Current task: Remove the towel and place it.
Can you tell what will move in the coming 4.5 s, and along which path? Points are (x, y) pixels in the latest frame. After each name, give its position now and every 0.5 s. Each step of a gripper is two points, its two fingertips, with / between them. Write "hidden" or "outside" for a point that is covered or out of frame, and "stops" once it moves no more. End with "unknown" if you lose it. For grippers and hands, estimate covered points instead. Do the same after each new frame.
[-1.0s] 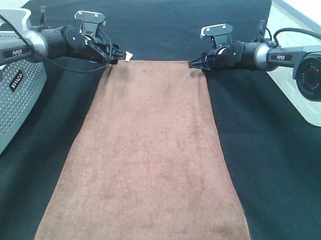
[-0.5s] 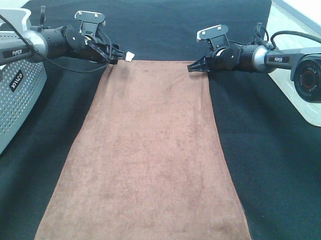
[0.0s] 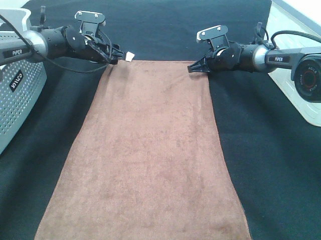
right gripper: (190, 71)/(189, 67) (195, 50)/(191, 41) outside outside outside outside outside outside outside outside

